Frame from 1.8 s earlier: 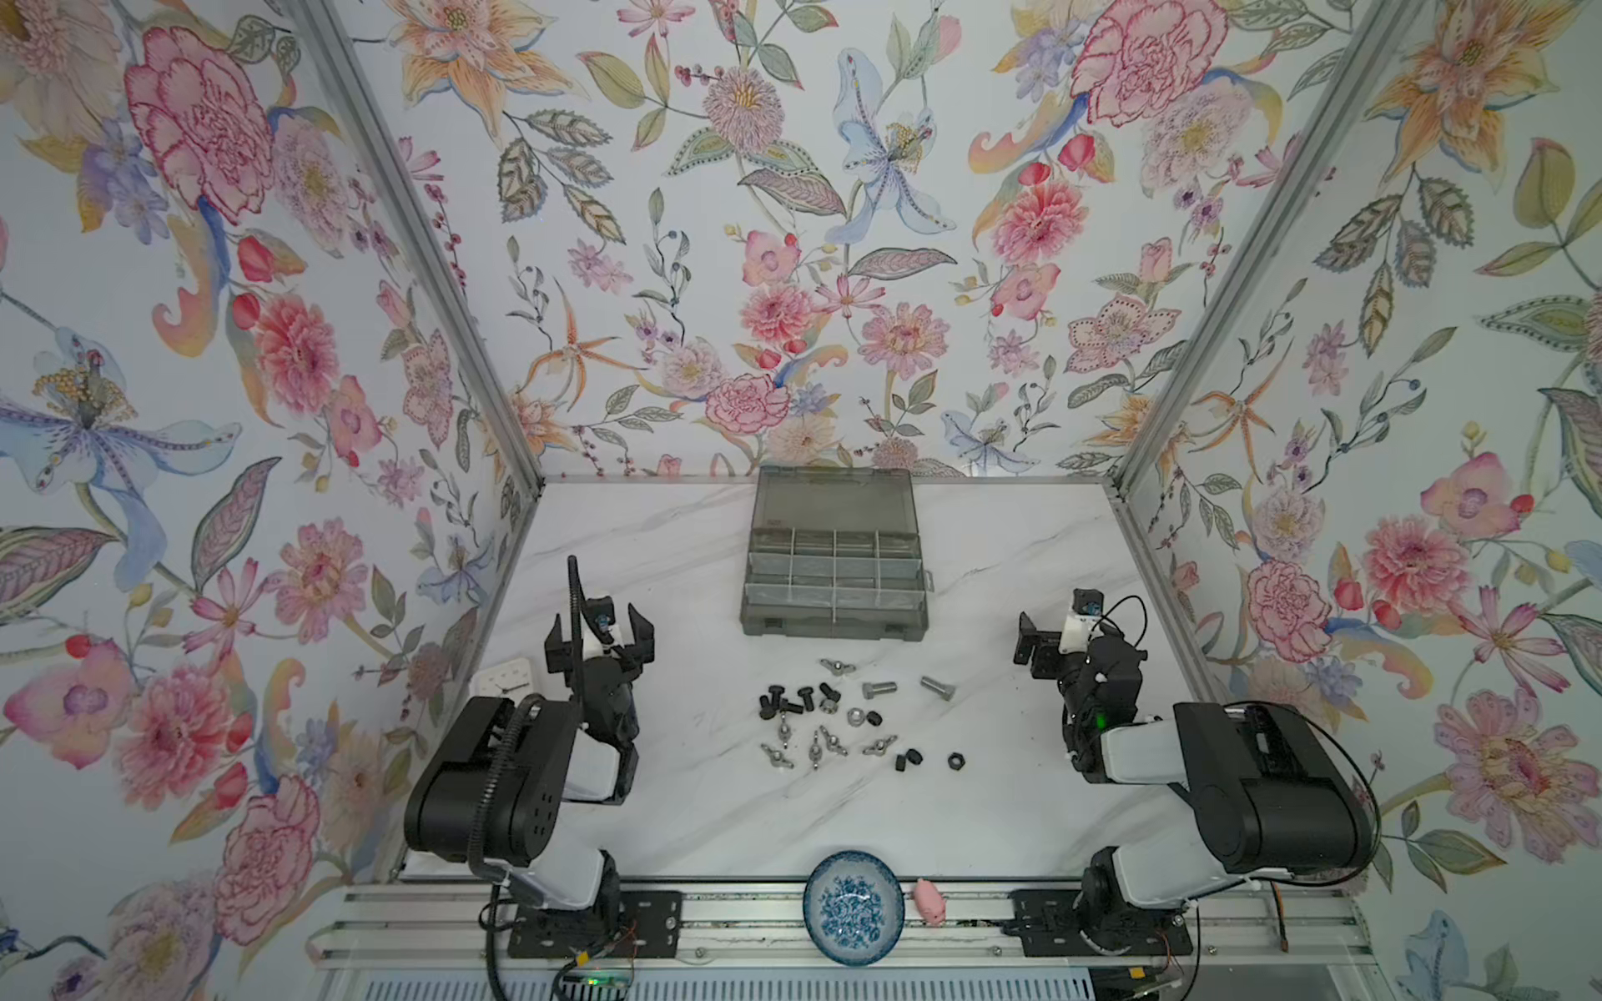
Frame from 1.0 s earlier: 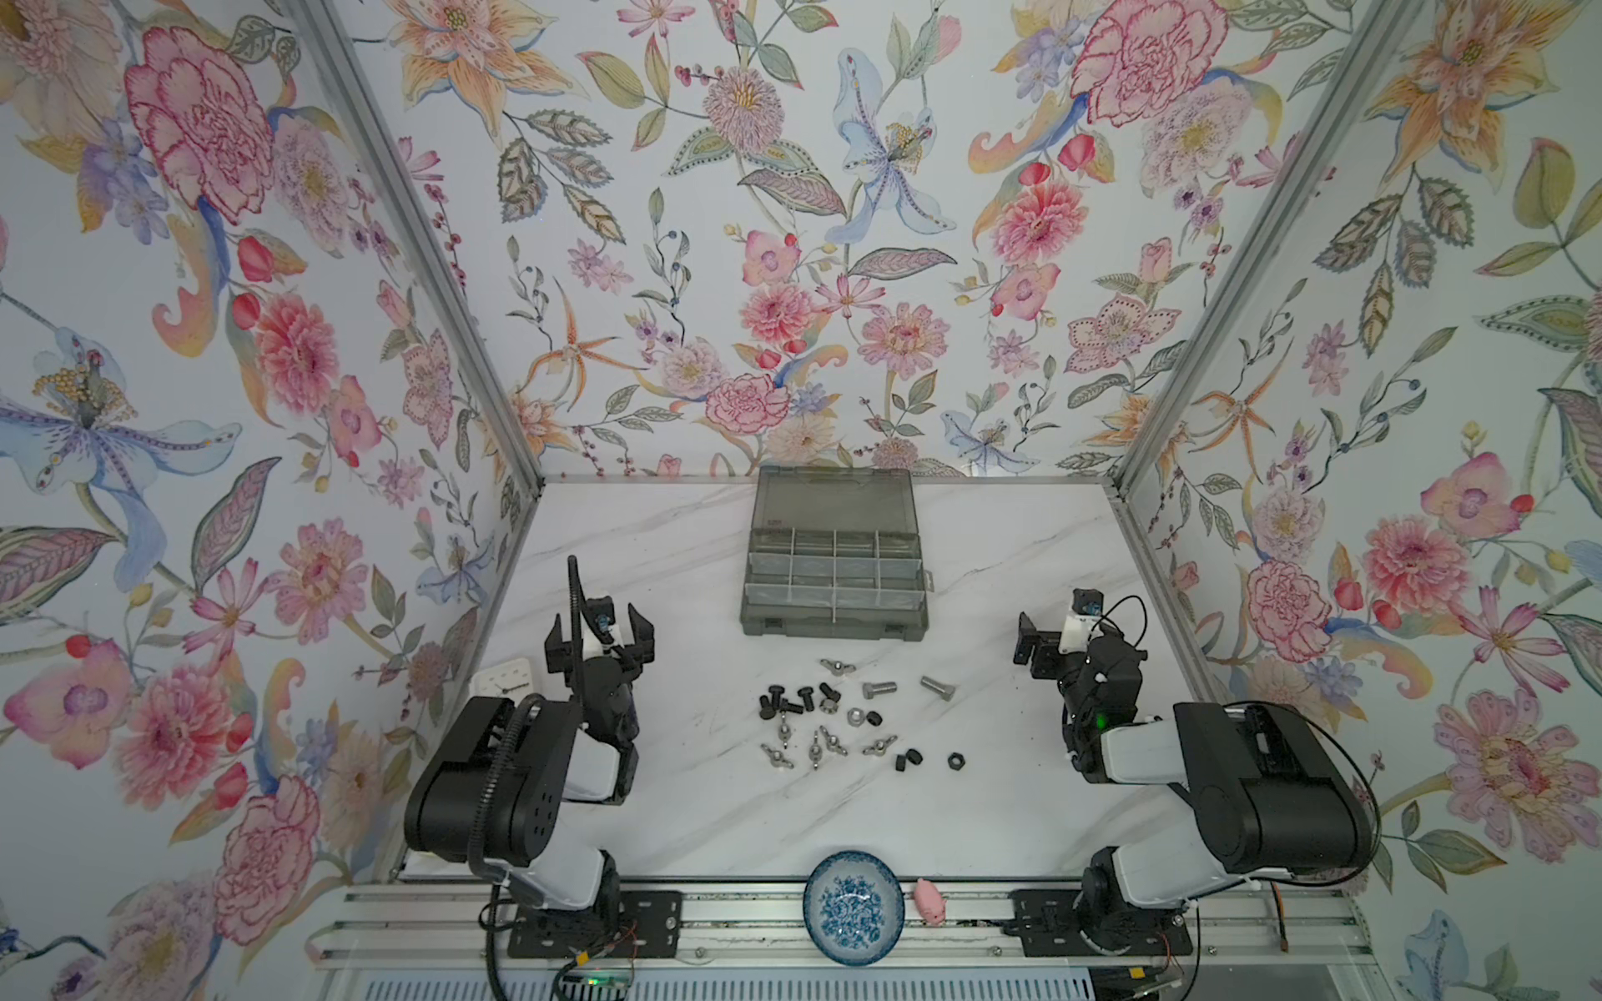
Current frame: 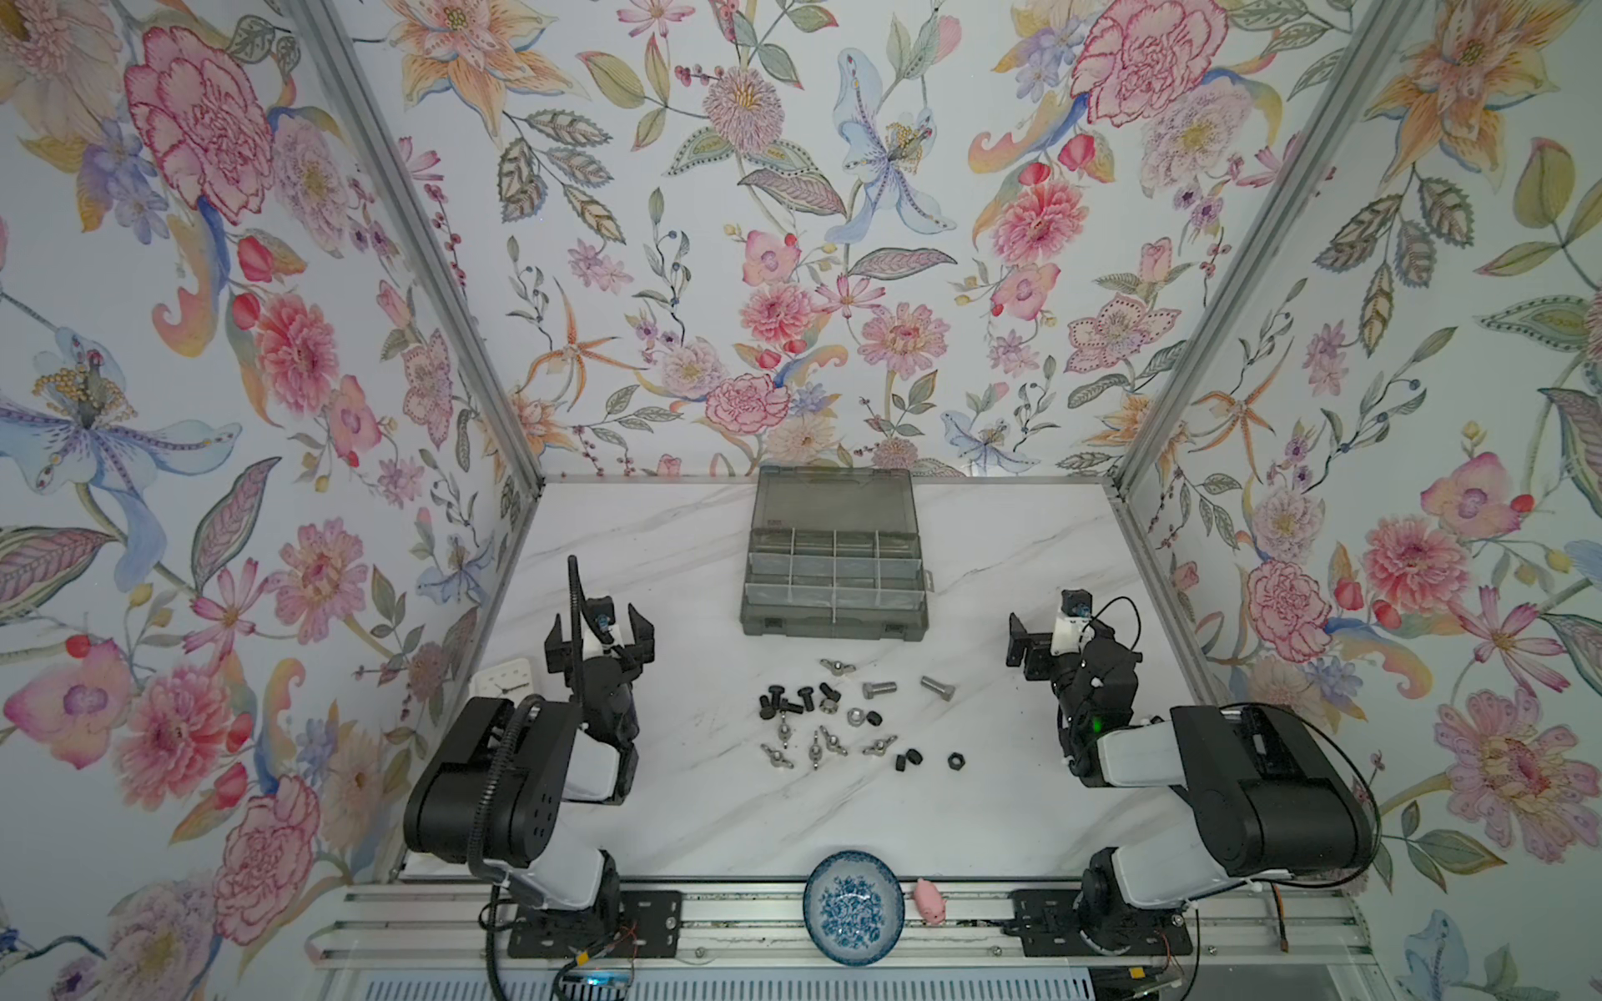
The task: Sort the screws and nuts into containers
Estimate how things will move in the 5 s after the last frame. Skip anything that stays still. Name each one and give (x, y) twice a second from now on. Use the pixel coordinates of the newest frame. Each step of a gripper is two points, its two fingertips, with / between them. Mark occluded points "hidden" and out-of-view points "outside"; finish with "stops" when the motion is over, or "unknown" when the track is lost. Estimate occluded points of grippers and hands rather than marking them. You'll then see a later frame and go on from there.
robot's left gripper: (562, 616)/(630, 607) (567, 577)/(638, 572) (615, 591)/(680, 589) (667, 603)/(727, 606) (682, 602)/(740, 608) (690, 609)/(746, 615) stops
robot's right gripper: (1013, 617)/(1075, 615) (1002, 587)/(1065, 578) (923, 620)/(970, 590) (874, 660)/(910, 624) (855, 657)/(879, 629) (852, 665)/(870, 641) (849, 669)/(861, 652) (845, 677)/(855, 664) stops

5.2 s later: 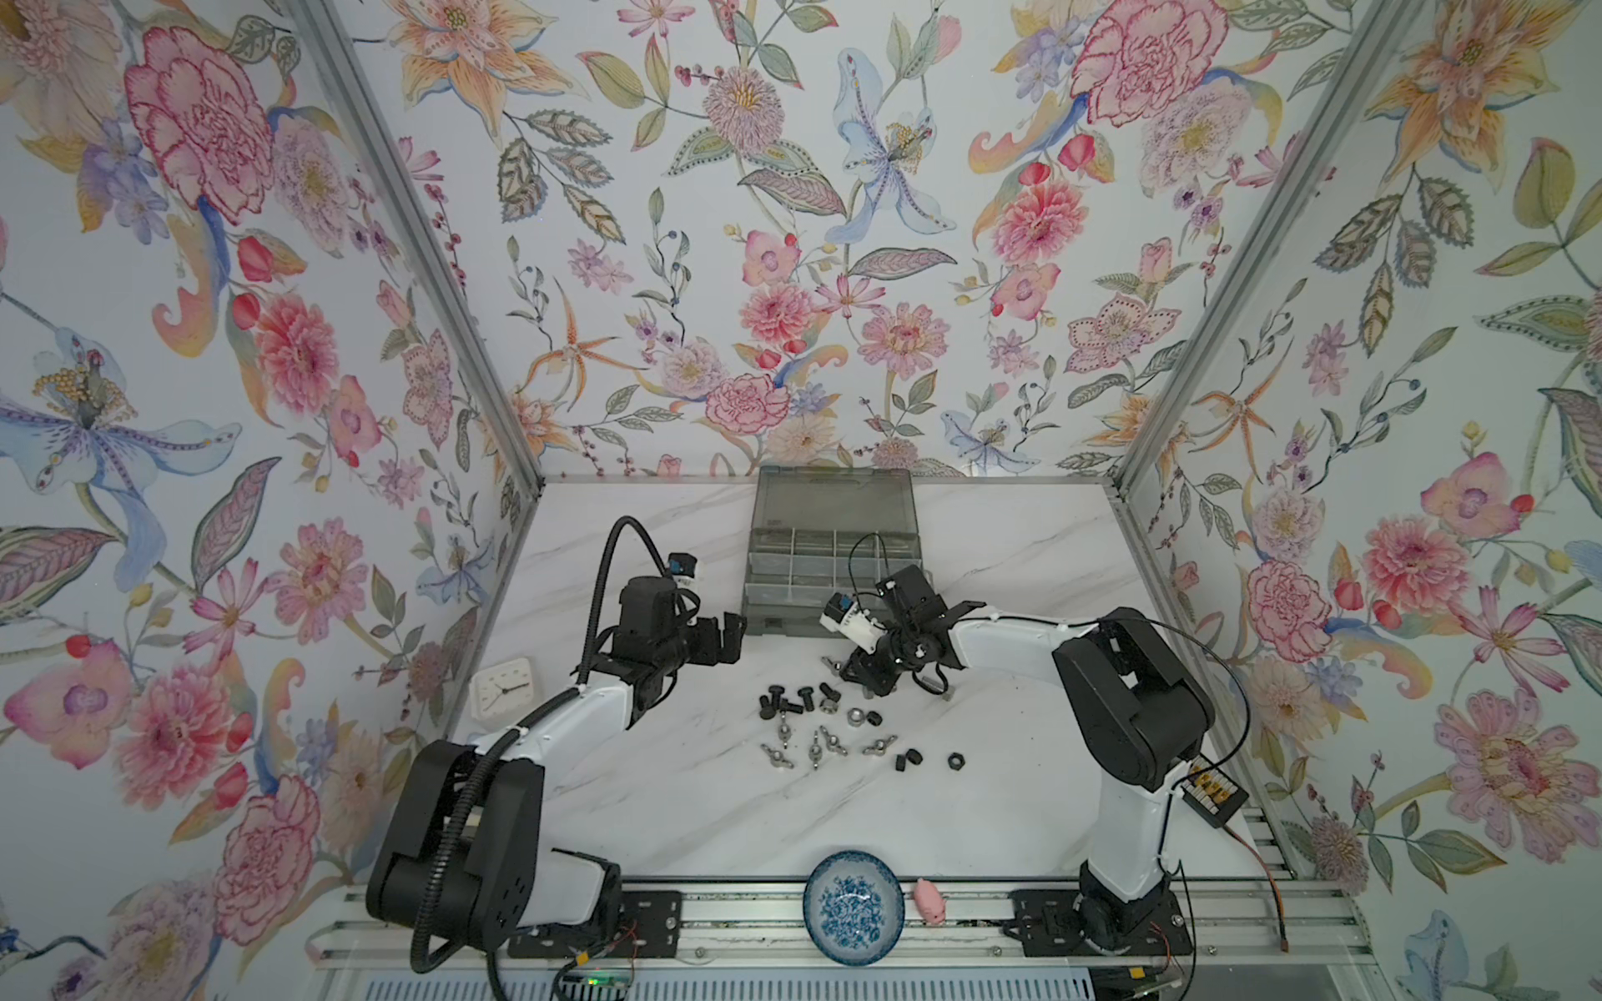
silver wing nut: (838, 666) (833, 657) (816, 613) (792, 561) (782, 561) (768, 574) stops
robot's left gripper: (691, 618)/(747, 623) (692, 621)/(747, 626) (690, 619)/(745, 624) (690, 619)/(745, 624) (692, 620)/(746, 625) (692, 622)/(747, 627) (691, 628)/(746, 633) (718, 651)/(773, 659) (723, 696)/(779, 702) (745, 720)/(794, 725) (763, 721)/(798, 725)
robot's right gripper: (842, 677)/(846, 671) (840, 672)/(841, 671) (818, 618)/(818, 617) (787, 556)/(787, 556) (781, 556)/(781, 556) (764, 572)/(768, 569) (764, 573)/(772, 566) (789, 579)/(803, 565) (823, 631)/(839, 615) (828, 645)/(844, 629) (833, 657)/(849, 641)

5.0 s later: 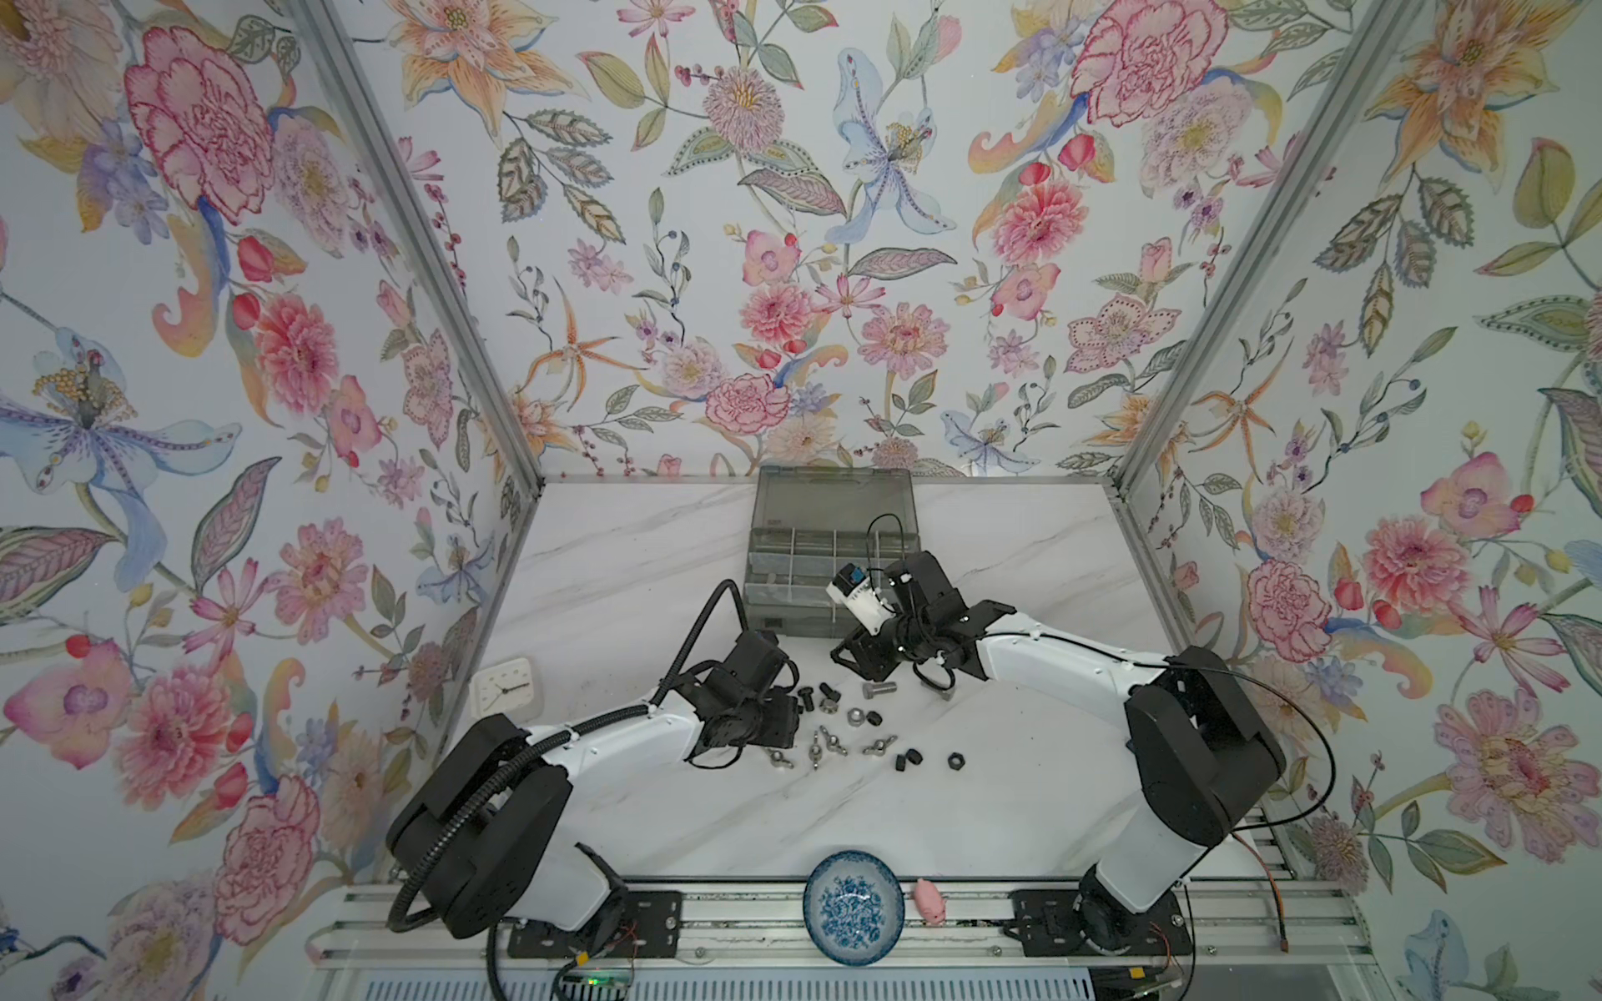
robot's left gripper: (763, 721)/(798, 725) (770, 722)/(797, 726) (776, 727)/(801, 731) (777, 729)/(799, 734) (779, 729)/(793, 733) (781, 730)/(792, 733) (793, 651)/(804, 654) (754, 543)/(764, 543) (766, 549)/(776, 549) (765, 557)/(774, 558) (761, 563)/(773, 564)
robot's right gripper: (833, 657)/(849, 641) (833, 656)/(849, 641) (834, 659)/(850, 643) (836, 663)/(853, 648) (837, 664)/(853, 649) (840, 662)/(856, 647) (850, 644)/(867, 630) (858, 650)/(875, 636) stops

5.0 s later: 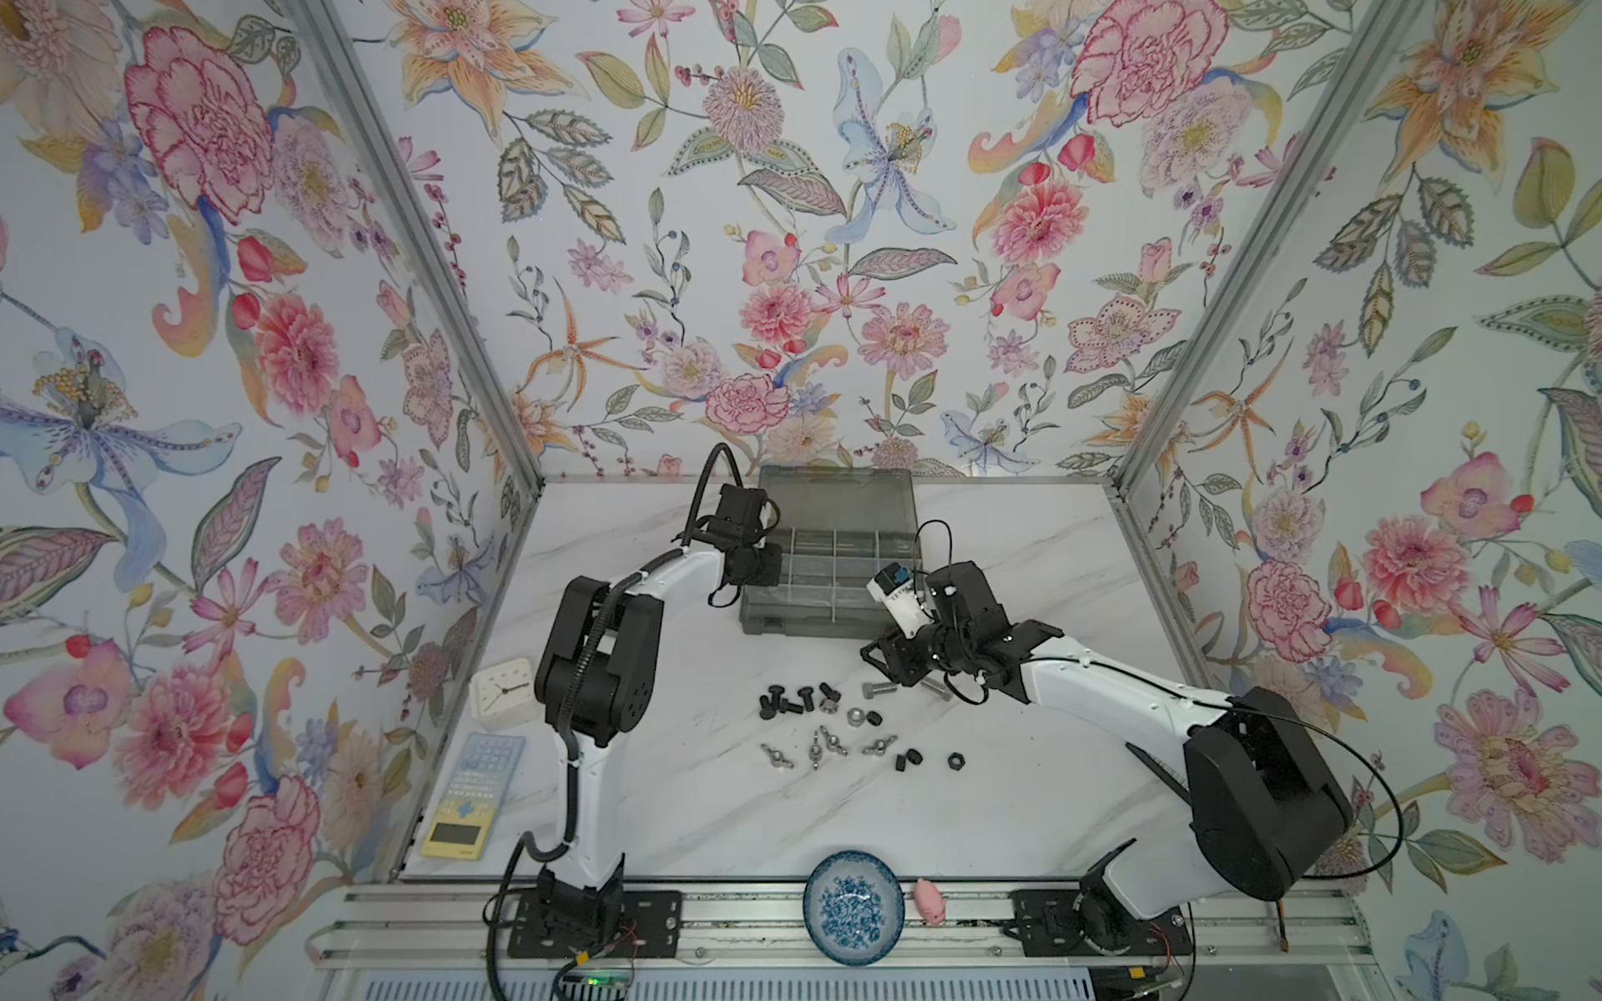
robot's left gripper: (762, 565)/(772, 566) (757, 539)/(785, 543) (752, 651)/(788, 658) (735, 714)/(775, 718) (754, 743)/(794, 750) (758, 745)/(796, 752) (761, 749)/(795, 754) (763, 753)/(795, 757) (769, 755)/(800, 759) stops
robot's right gripper: (863, 654)/(882, 641) (863, 655)/(882, 640) (847, 679)/(863, 657) (841, 690)/(856, 667) (841, 694)/(856, 670) stops

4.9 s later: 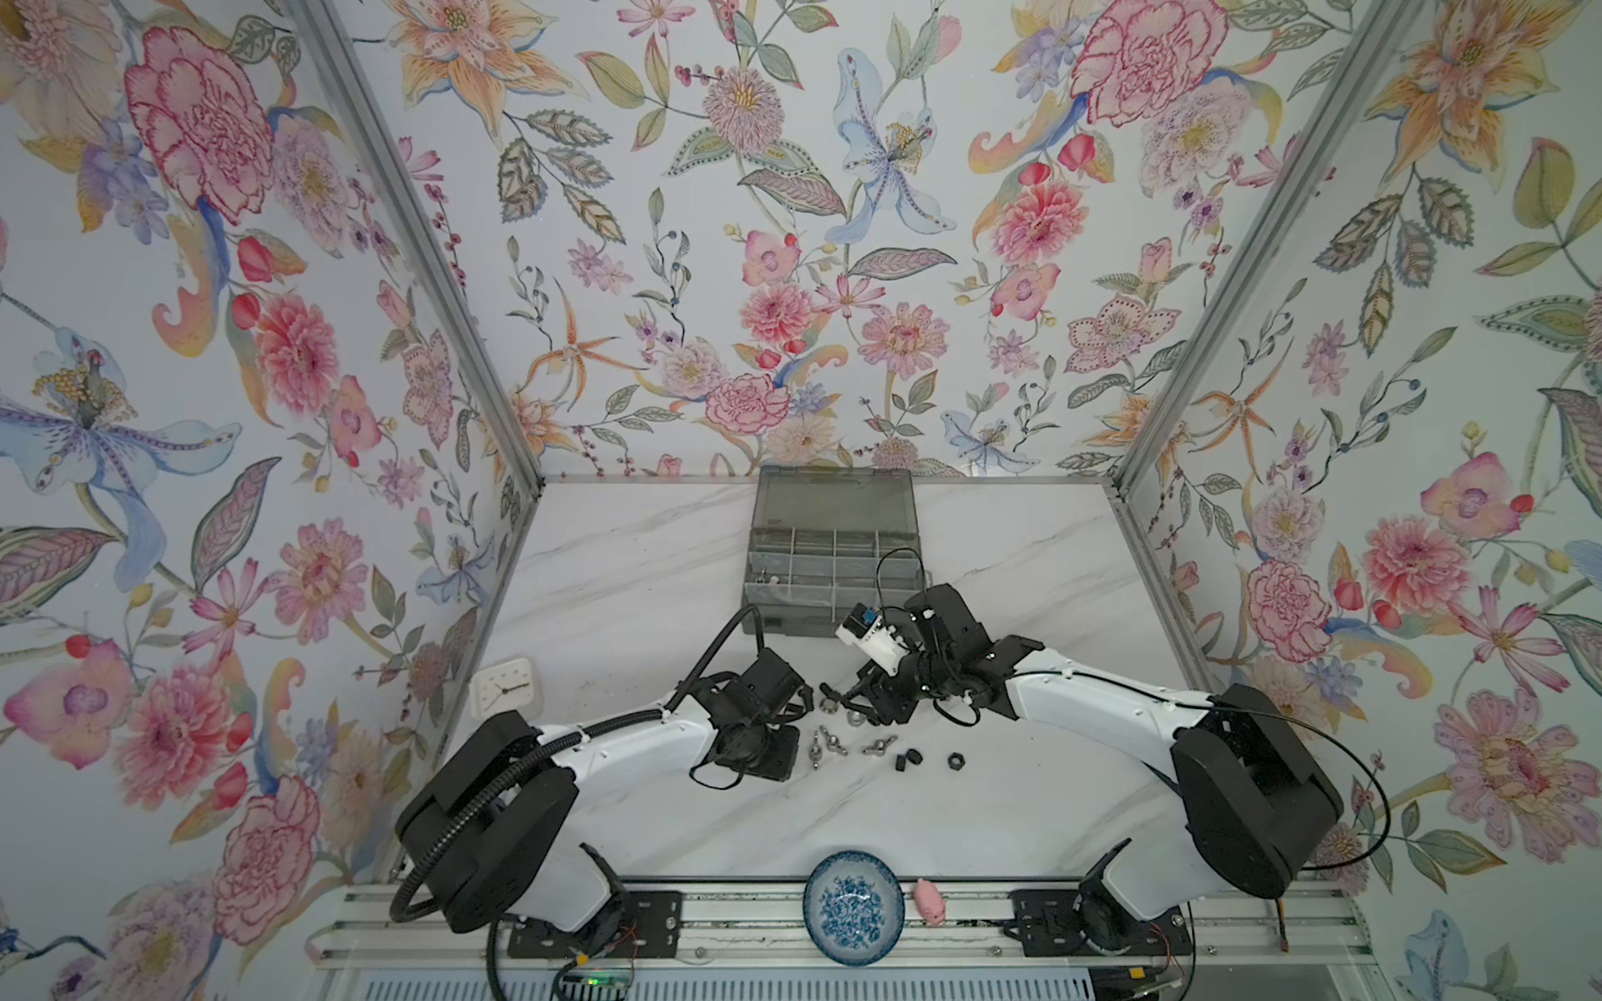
robot's left gripper: (771, 761)/(791, 766) (773, 769)/(788, 772) (779, 770)/(782, 771) (779, 750)/(782, 751) (751, 594)/(753, 594) (772, 564)/(774, 564) (773, 567)/(776, 567) (771, 567)/(773, 567) (760, 564)/(782, 567) (773, 623)/(808, 632) (773, 707)/(812, 716)
robot's right gripper: (843, 703)/(859, 678) (843, 703)/(859, 678) (843, 703)/(859, 679) (843, 703)/(859, 678) (843, 689)/(859, 663) (851, 681)/(870, 655) (854, 679)/(874, 654) (855, 678)/(875, 653) (855, 678)/(875, 653) (864, 666)/(887, 641) (871, 660)/(894, 637)

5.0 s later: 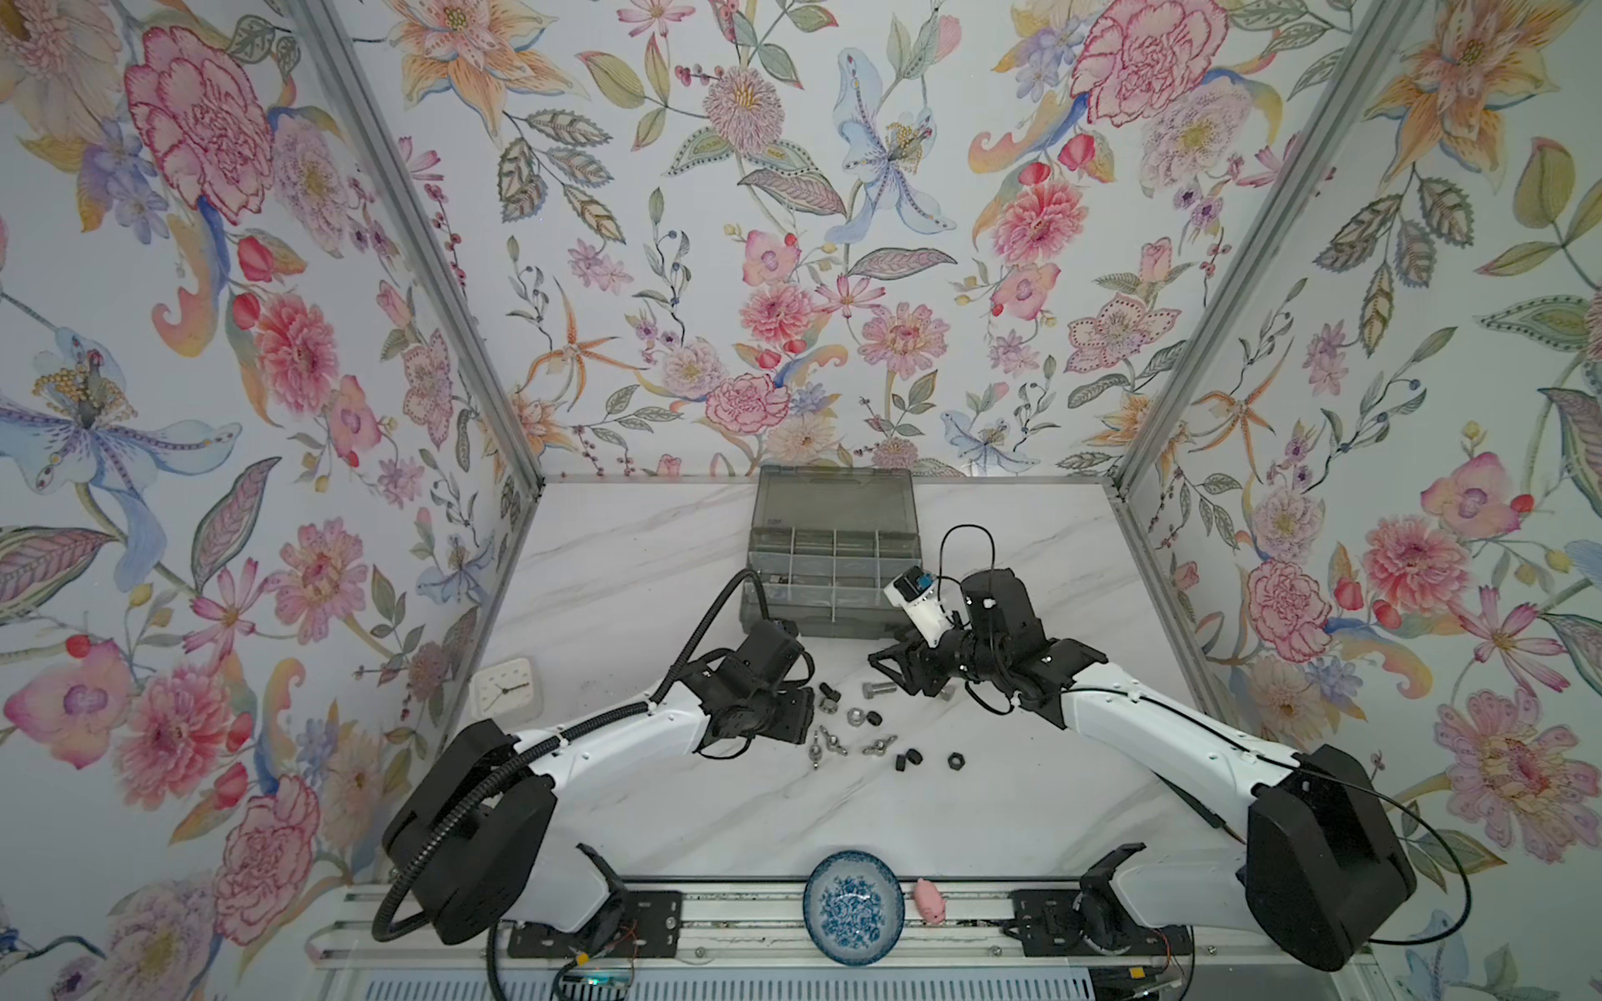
robot's left gripper: (774, 709)/(813, 719) (795, 741)/(831, 752) (799, 752)/(831, 762) (801, 757)/(821, 763) (808, 759)/(815, 762) (810, 760)/(813, 761) (788, 700)/(791, 701) (759, 571)/(763, 571) (768, 565)/(771, 565) stops

